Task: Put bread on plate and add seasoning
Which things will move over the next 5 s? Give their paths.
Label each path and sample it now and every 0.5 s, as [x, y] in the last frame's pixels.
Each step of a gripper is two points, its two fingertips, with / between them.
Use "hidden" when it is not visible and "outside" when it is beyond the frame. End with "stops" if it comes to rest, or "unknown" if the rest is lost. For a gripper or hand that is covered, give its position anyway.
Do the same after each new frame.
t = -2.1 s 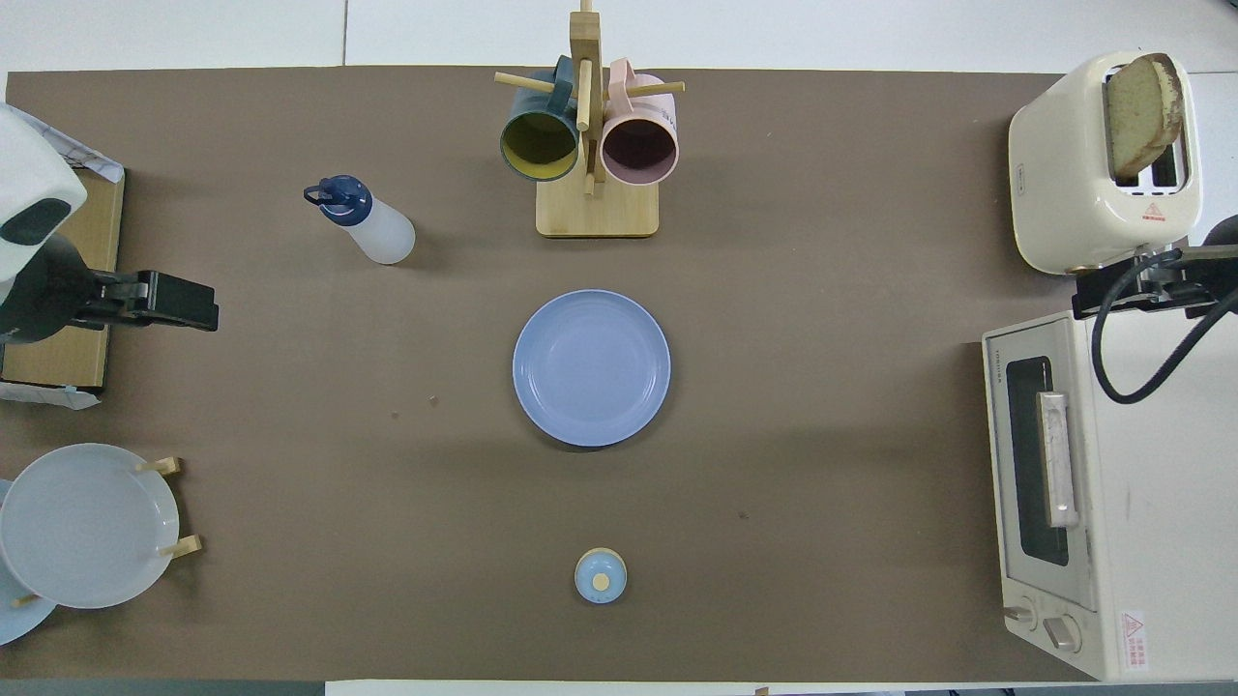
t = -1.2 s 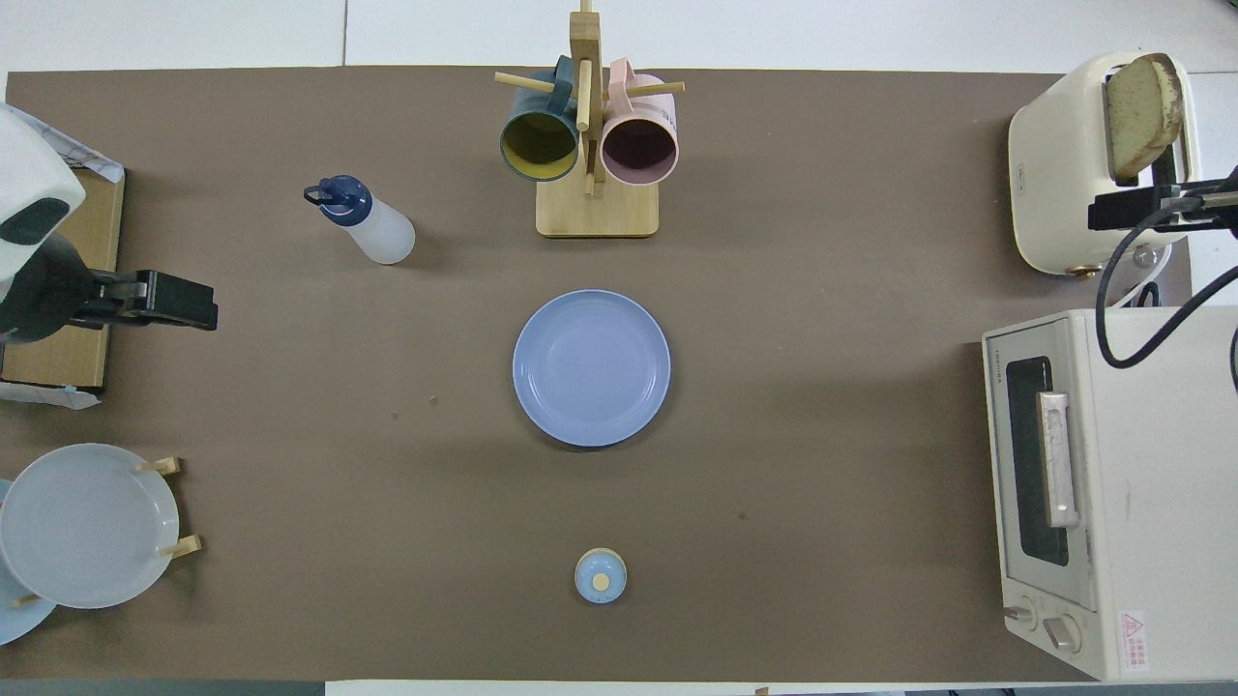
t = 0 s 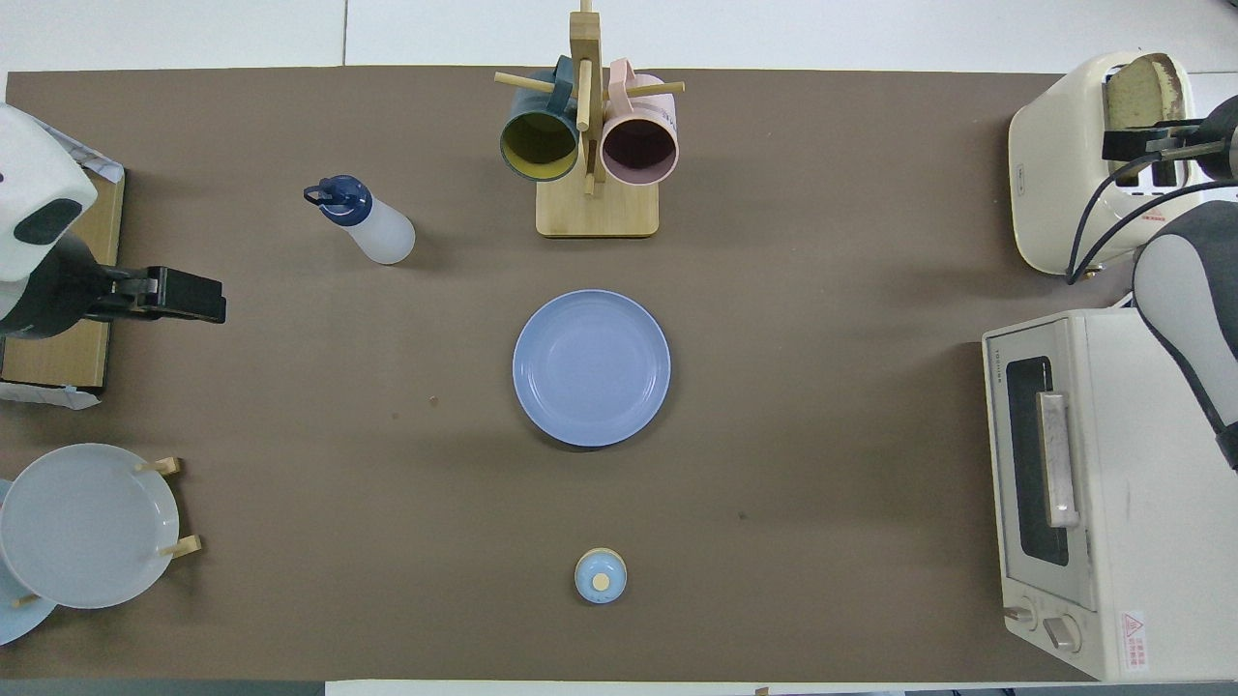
slice of bread: [1143, 116] [1143, 116] [1144, 114] [1106, 132] [897, 244] [717, 318] [612, 357] [559, 365] [560, 370] [564, 374] [572, 375]
robot's left gripper: [215, 305]/[110, 306] [280, 305]/[184, 311] [316, 317]/[226, 323] [349, 327]/[267, 331] [367, 315]/[289, 317] [394, 302]/[322, 303] [403, 294]/[333, 293] [417, 294]/[349, 291] [412, 276]/[343, 273] [401, 258]/[332, 256] [405, 248]/[336, 250]
robot's right gripper: [1217, 122]/[1118, 133] [1197, 101]/[1123, 112] [1172, 94]/[1161, 97] [1151, 91]/[1143, 94] [936, 200]/[928, 203] [735, 286]/[728, 287] [579, 346]/[572, 347] [564, 347]/[558, 348] [566, 351]/[560, 352] [573, 358]/[568, 359] [592, 364]/[586, 365]

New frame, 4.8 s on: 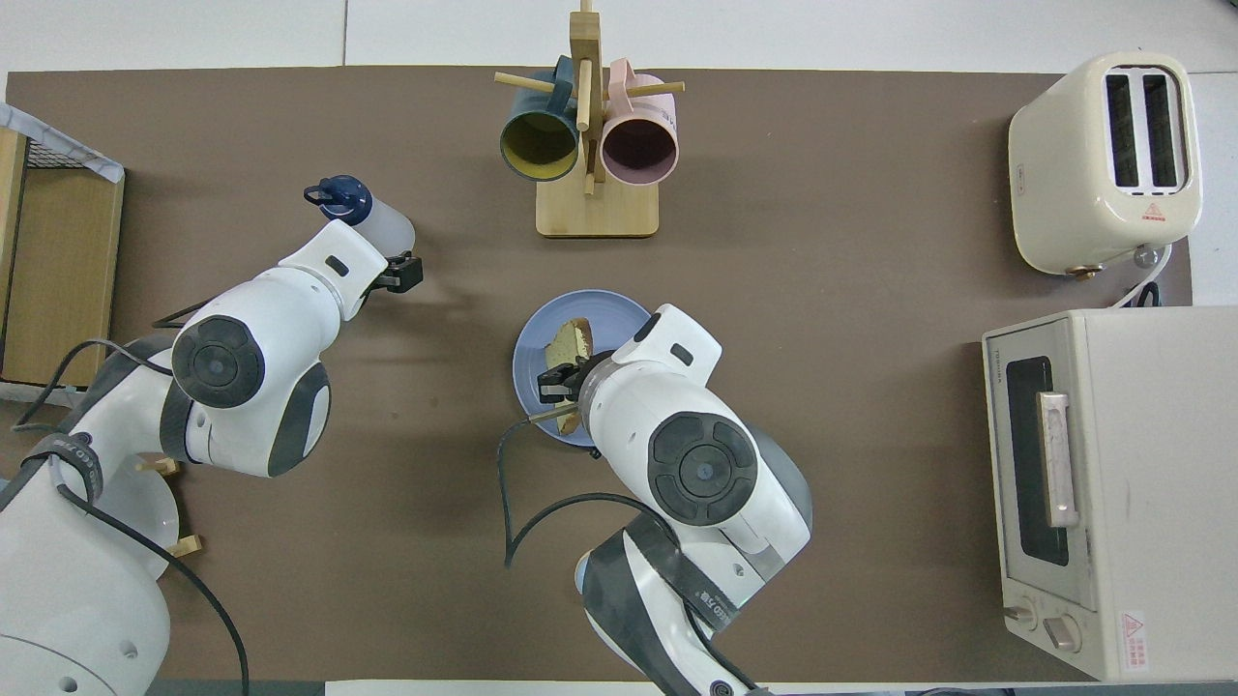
slice of bread: [571, 375] [577, 375] [585, 373] [601, 378] [613, 380] stops
seasoning bottle with blue cap: [366, 220] [366, 220] [366, 220] [366, 220] [366, 218] [365, 216] [362, 211] [352, 202] [335, 184] [323, 180] [325, 213]
robot's left gripper: [402, 254]/[333, 254] [399, 235]/[331, 240] [399, 226]/[331, 232] [409, 226]/[341, 231] [402, 217]/[335, 223] [402, 214]/[336, 220] [387, 210]/[354, 213] [374, 198]/[344, 202] [358, 182]/[328, 186] [348, 182]/[315, 186] [350, 222]/[314, 217]
robot's right gripper: [587, 362]/[582, 363] [599, 361]/[593, 362] [620, 357]/[615, 358] [645, 366]/[640, 366] [660, 369]/[648, 370] [690, 361]/[624, 364] [739, 316]/[662, 316] [718, 324]/[639, 327] [704, 336]/[616, 334] [652, 337]/[555, 322] [574, 354]/[475, 321]

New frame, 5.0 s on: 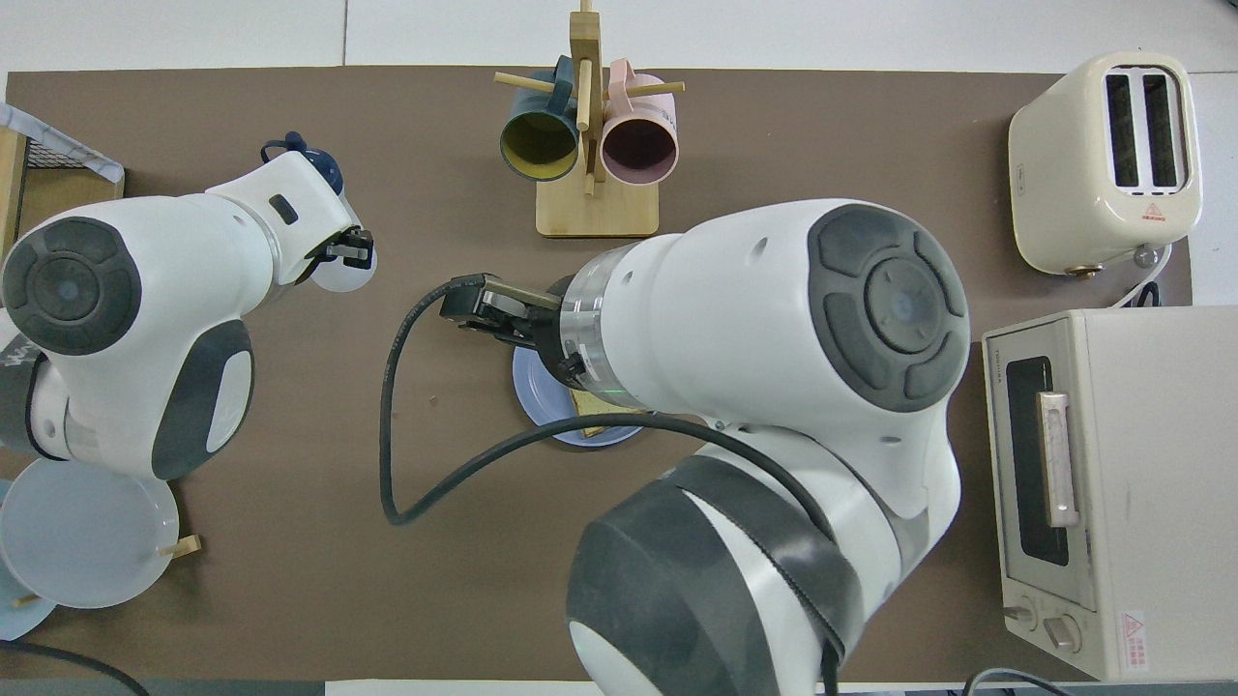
seasoning bottle with blue cap: [325, 217] [344, 297] [351, 364] [373, 389] stops
robot's left gripper: [350, 229]/[313, 223] [367, 324]/[335, 304] [349, 398]/[328, 366] [373, 421]/[360, 383] [360, 417]/[352, 378] stops
robot's right gripper: [572, 354]/[473, 318] [548, 338]/[460, 281] [538, 320]/[455, 258] [460, 369]/[368, 319] [455, 359]/[381, 319] [446, 369]/[382, 337] [438, 379]/[385, 354] [422, 375]/[398, 364] [417, 372]/[405, 366] [424, 350]/[420, 347] [459, 352]/[436, 338]

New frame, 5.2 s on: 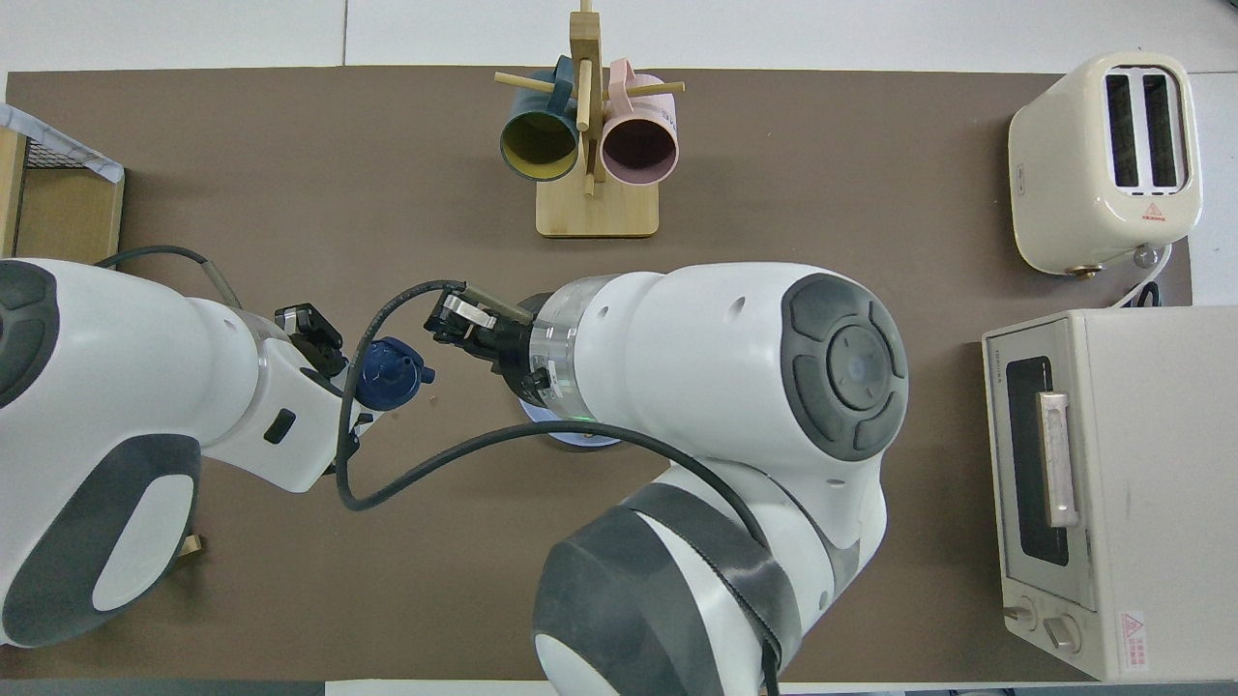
seasoning bottle with blue cap: [368, 391] [368, 390] [375, 382] [421, 370] hidden [491, 367] [493, 361] [496, 351] [489, 348] [416, 295] [455, 311]
robot's left gripper: [359, 413]/[352, 374] [359, 410]/[352, 371] [362, 402]/[355, 363] [398, 387]/[392, 350] [459, 383]/[454, 348] [462, 389]/[462, 355] [483, 369]/[488, 336] [474, 360]/[483, 327] [453, 339]/[464, 308] [388, 297]/[397, 265] [493, 360]/[507, 329]
robot's right gripper: [501, 359]/[451, 331] [755, 317]/[666, 305] [942, 305]/[846, 303] [1079, 341]/[968, 346] [1118, 332]/[1011, 333] [1147, 325]/[1041, 328] [1169, 322]/[1063, 326] stops

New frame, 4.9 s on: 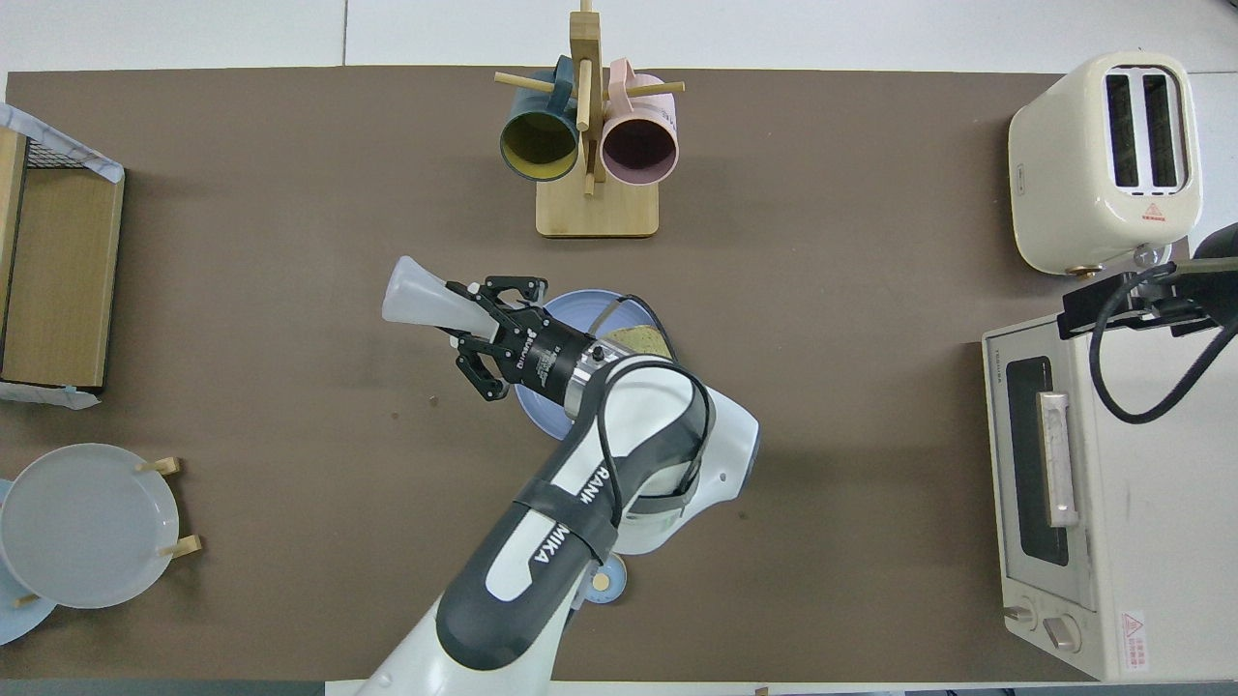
seasoning bottle with blue cap: [457, 311] [446, 307] [436, 304] [456, 315] [494, 340] [454, 322] [416, 311] [371, 305] hidden hidden [330, 207]
robot's left gripper: [471, 342]/[484, 311] [511, 376]/[525, 345] [414, 310]/[422, 277] [434, 319]/[445, 287] [483, 350]/[496, 319] [435, 330]/[444, 297] [397, 315]/[398, 281] [349, 305]/[336, 269] [345, 299]/[319, 270] [345, 252]/[310, 233] [351, 218]/[316, 213]

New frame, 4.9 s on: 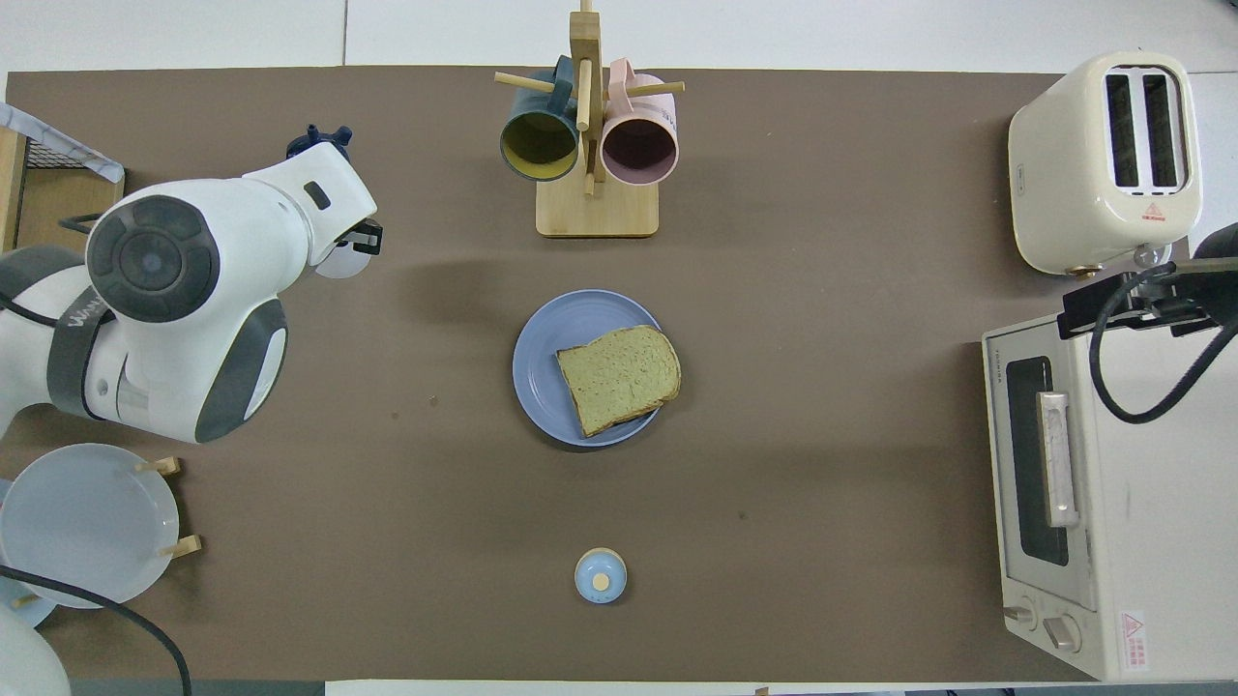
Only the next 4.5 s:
seasoning bottle with blue cap: [331, 207] [329, 209] [339, 225] [363, 231] [373, 234] stops
robot's left gripper: [349, 219]/[313, 212] [360, 223]/[327, 221] [362, 225]/[330, 224] [388, 239]/[358, 237] [392, 238]/[362, 235] [389, 238]/[359, 234] [379, 237]/[353, 233] [392, 243]/[322, 234] [392, 245]/[323, 235] [392, 264]/[323, 254]

